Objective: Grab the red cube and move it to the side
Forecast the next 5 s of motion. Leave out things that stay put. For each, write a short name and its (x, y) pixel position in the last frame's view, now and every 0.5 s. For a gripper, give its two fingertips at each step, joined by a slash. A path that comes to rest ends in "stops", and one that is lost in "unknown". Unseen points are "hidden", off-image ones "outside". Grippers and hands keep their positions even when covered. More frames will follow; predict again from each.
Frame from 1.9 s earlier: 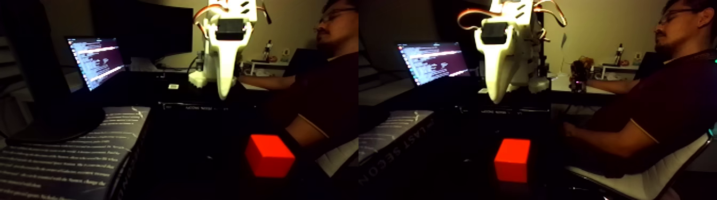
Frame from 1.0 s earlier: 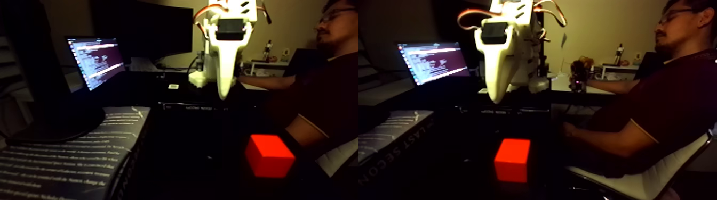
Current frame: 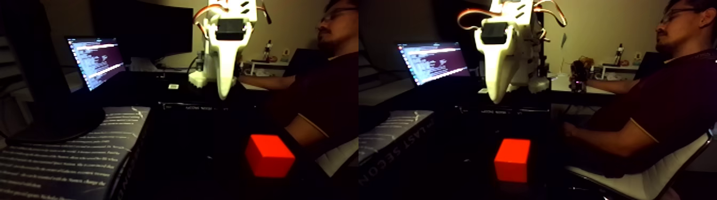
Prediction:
white robot gripper: (223, 98)/(221, 93) (223, 98)/(221, 93) (223, 98)/(221, 93) (223, 98)/(221, 93) (224, 101)/(222, 95) (226, 82)/(223, 80) (229, 71)/(224, 70) (234, 75)/(228, 75) (240, 88)/(232, 88) (247, 111)/(235, 101) (255, 132)/(233, 108)

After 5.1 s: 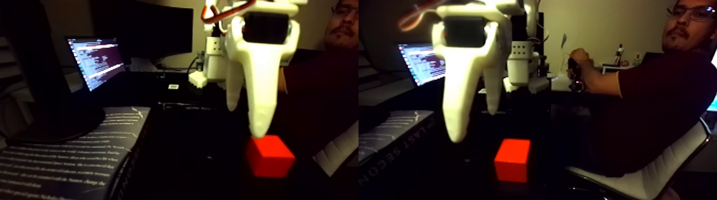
white robot gripper: (258, 137)/(232, 109) (236, 143)/(223, 112) (250, 147)/(231, 114) (261, 163)/(236, 126) (274, 174)/(242, 131) (290, 182)/(250, 133) (297, 193)/(254, 137) (298, 199)/(256, 141) (294, 199)/(257, 145) (280, 185)/(257, 146) (274, 164)/(259, 139)

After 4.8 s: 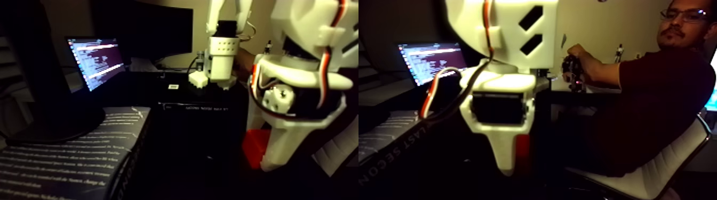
red cube: (267, 149) (272, 136) (219, 97) (166, 58) (118, 39) (113, 66) (109, 90) (106, 112) (103, 116) stops
white robot gripper: (269, 169)/(257, 145) (279, 159)/(261, 132) (219, 116)/(214, 98) (160, 73)/(167, 63) (110, 53)/(124, 48) (104, 81)/(119, 71) (99, 105)/(115, 91) (91, 128)/(112, 109) (97, 128)/(118, 102) (141, 70)/(158, 59) (181, 48)/(194, 47)

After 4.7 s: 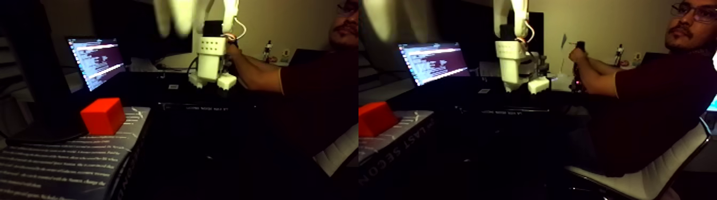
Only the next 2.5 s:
white robot gripper: (164, 36)/(183, 36) (193, 56)/(202, 54) (223, 75)/(221, 73) (239, 89)/(232, 85) (235, 94)/(230, 89) (232, 97)/(229, 92)

